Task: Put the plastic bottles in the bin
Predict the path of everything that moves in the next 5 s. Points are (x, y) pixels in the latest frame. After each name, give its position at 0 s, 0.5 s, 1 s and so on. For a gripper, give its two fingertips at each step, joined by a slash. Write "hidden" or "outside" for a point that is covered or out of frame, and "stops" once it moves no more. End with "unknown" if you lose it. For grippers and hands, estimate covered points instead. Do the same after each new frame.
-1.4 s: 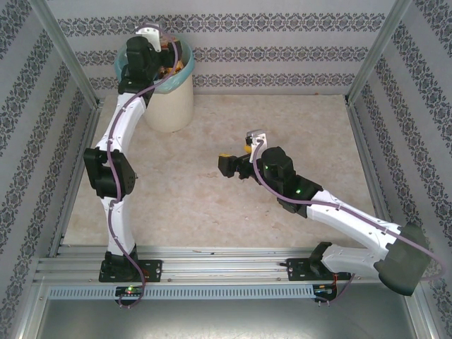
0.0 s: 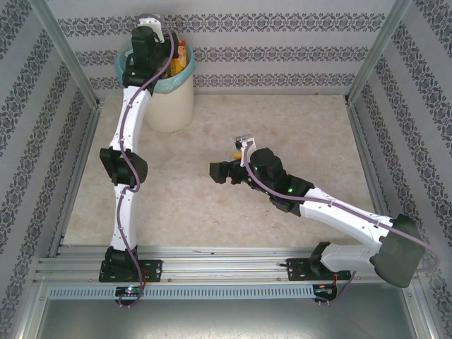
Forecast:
orange-labelled plastic bottle: (178, 59) (175, 60) (171, 61) (167, 62) (169, 62) (171, 61) (170, 61) (169, 61) stops
robot's left gripper: (173, 34)/(176, 33) (168, 40)/(169, 40) (155, 42)/(157, 42) (146, 44)/(152, 42) (154, 42)/(164, 40) (167, 48)/(171, 48) (166, 51)/(169, 51) (158, 52)/(161, 52) (148, 46)/(158, 44) (130, 75)/(144, 73) (130, 171)/(144, 169)
robot's right gripper: (211, 164)/(233, 157) (209, 166)/(231, 159) (209, 166)/(231, 159) (208, 168)/(230, 161) (207, 169)/(229, 161) (208, 171)/(230, 163) (207, 173)/(229, 165) (207, 174)/(229, 166) (207, 174)/(229, 166) (221, 161)/(246, 153) (302, 149)/(331, 152)

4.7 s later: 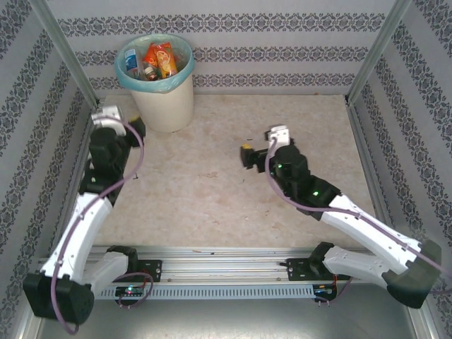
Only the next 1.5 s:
robot's left gripper: (125, 118)/(139, 116) (133, 174)/(151, 174) (134, 159)/(159, 160) (133, 156)/(158, 156)
robot's right gripper: (246, 145)/(274, 139) (302, 170)/(328, 172) (290, 160)/(314, 159) (295, 153)/(320, 154)

